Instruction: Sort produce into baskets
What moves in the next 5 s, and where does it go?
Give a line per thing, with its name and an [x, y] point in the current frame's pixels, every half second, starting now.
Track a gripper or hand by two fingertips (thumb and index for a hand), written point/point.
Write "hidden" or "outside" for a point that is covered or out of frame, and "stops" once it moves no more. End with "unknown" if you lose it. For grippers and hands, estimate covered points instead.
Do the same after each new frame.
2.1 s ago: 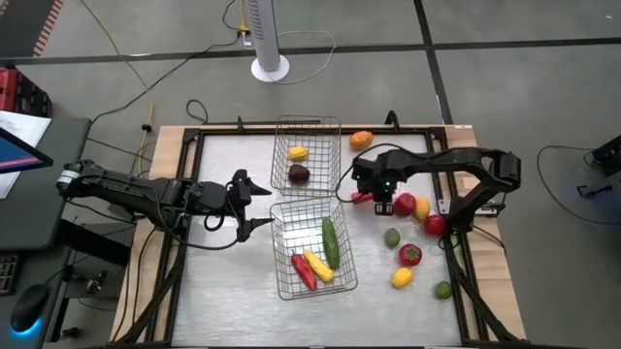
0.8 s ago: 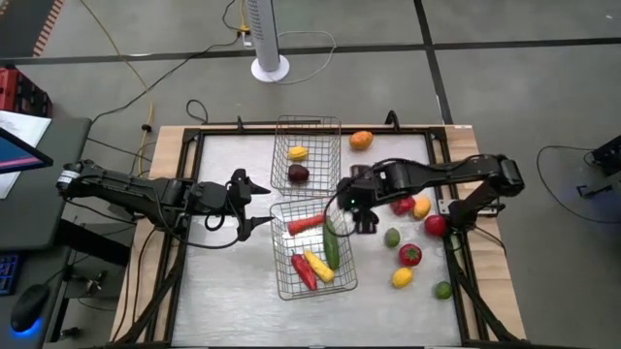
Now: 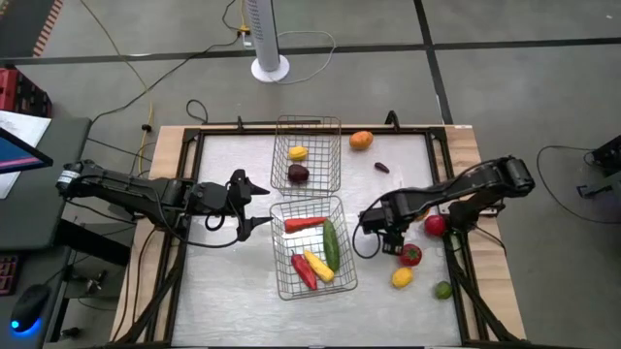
robot's right gripper: [393, 236]/[396, 220] [399, 244]/[402, 229] [395, 237]/[397, 222] [398, 224]/[396, 201] [397, 218]/[392, 203] [396, 209]/[394, 202] [399, 207]/[398, 204] [393, 201]/[393, 201] [395, 207]/[393, 202] [407, 210]/[402, 200] [410, 201]/[408, 198]

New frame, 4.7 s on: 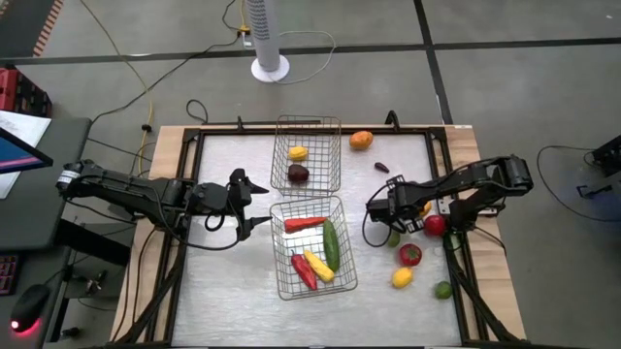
orange carrot: [305, 224] [305, 224] [305, 224] [305, 224] [305, 224] [305, 223] [304, 223] [303, 221] [299, 211] stops
red bell pepper: hidden [415, 194] [401, 190] [356, 200] [329, 231] [302, 238] [308, 235] [306, 232] [302, 224] stops
wire basket: [312, 247] [312, 247] [312, 247] [312, 247] [312, 247] [312, 247] [312, 247] [310, 245] [302, 236] stops
green cucumber: [331, 244] [331, 244] [331, 244] [331, 244] [331, 245] [326, 248] [329, 246] [327, 245] [320, 238] stops
long red chili pepper: [304, 270] [304, 270] [304, 270] [304, 270] [304, 270] [304, 270] [304, 270] [302, 268] [293, 258] stops
robot's left gripper: [269, 192]/[272, 216] [269, 192]/[272, 216] [269, 192]/[272, 216] [269, 192]/[272, 216] [269, 192]/[272, 216] [271, 191]/[275, 215] [282, 185]/[289, 208] [285, 180]/[292, 201] [283, 176]/[290, 198] [275, 177]/[282, 200] [264, 176]/[272, 200]
robot's right gripper: [409, 205]/[405, 196] [410, 200]/[410, 199] [399, 193]/[399, 192] [343, 211]/[343, 209] [329, 235]/[328, 230] [341, 219]/[340, 204] [362, 195]/[363, 183] [368, 189]/[371, 179] [375, 158]/[379, 149] [381, 169]/[387, 158] [382, 167]/[387, 157]

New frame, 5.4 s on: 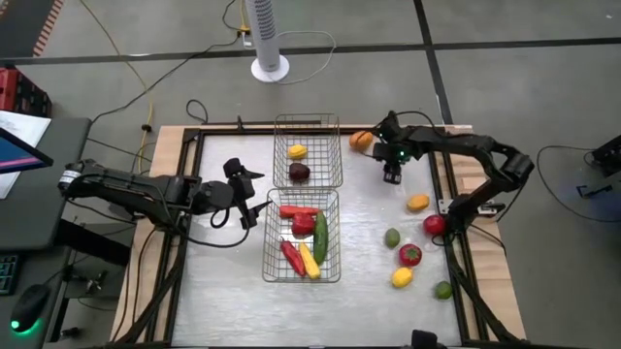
human hand: outside outside [431, 347]/[439, 339] outside outside outside outside outside [400, 344]/[408, 330] [404, 333]/[408, 313] [409, 330]/[408, 304]
robot's right gripper: [386, 169]/[388, 158] [393, 170]/[392, 156] [398, 170]/[394, 157] [395, 170]/[391, 161] [390, 167]/[388, 165] [372, 157]/[371, 155] [331, 190]/[330, 186] [329, 217]/[325, 200] [347, 147]/[352, 131] [358, 141]/[363, 122] [363, 151]/[366, 133]

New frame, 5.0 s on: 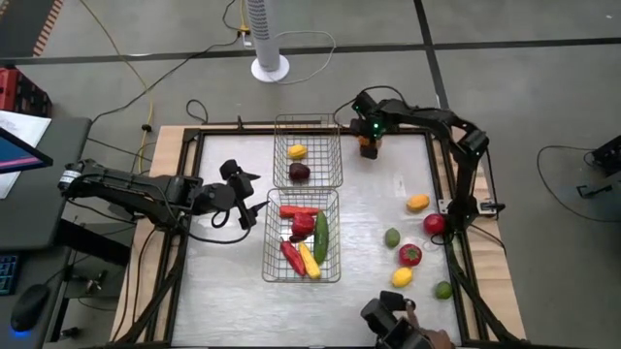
orange-brown potato: [370, 142] [377, 144] hidden [316, 159] [317, 171] [316, 171] [320, 171] [319, 172] [317, 172] [311, 169] [310, 199]
robot's right gripper: [363, 151]/[366, 133] [369, 152]/[372, 139] [344, 144]/[347, 125] [311, 166]/[312, 142] [326, 167]/[329, 143] [316, 169]/[317, 149] [310, 175]/[312, 156] [316, 183]/[317, 166] [316, 179]/[316, 165] [314, 177]/[314, 161] [315, 214]/[311, 196]

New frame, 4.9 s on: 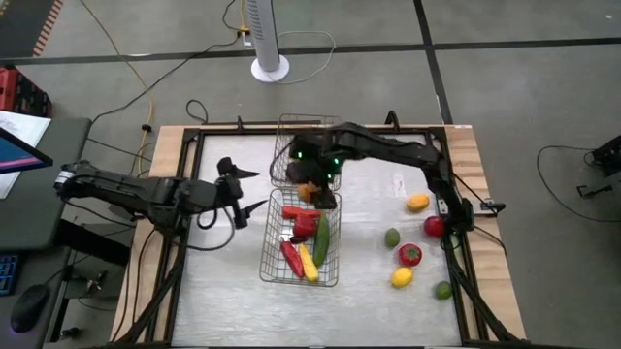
orange-brown potato: [310, 192] [314, 225] [311, 238] [309, 245] stops
olive green kiwi: [392, 238] [392, 238] [392, 238] [392, 238] hidden hidden hidden [324, 174] [309, 181] stops
robot's right gripper: [315, 204]/[312, 187] [321, 240]/[316, 220] [347, 222]/[346, 197] [382, 229]/[391, 210] [390, 246]/[400, 230] [391, 240]/[397, 227] [357, 186]/[364, 171] [329, 175]/[334, 158] [376, 189]/[382, 168] [415, 202]/[421, 183] [422, 206]/[425, 186]

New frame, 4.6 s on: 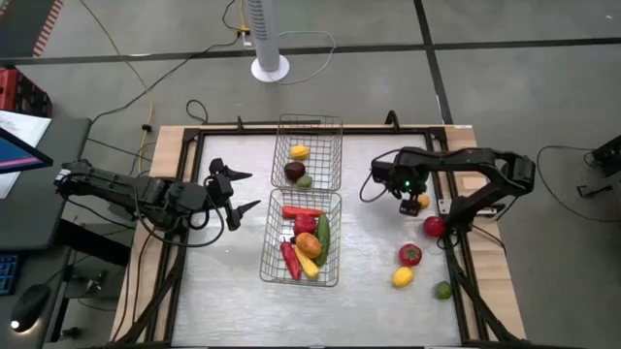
yellow-orange mango: [418, 203] [419, 202] [419, 202] [419, 201] hidden [328, 139] [318, 172] [320, 177] stops
robot's right gripper: [417, 205]/[422, 186] [422, 206]/[424, 187] [416, 207]/[419, 188] [424, 209]/[424, 191] [412, 189]/[413, 175] [339, 148]/[347, 133] [314, 167]/[319, 149] [370, 218]/[373, 196] [402, 248]/[406, 227] [417, 268]/[424, 246] [410, 263]/[417, 242]

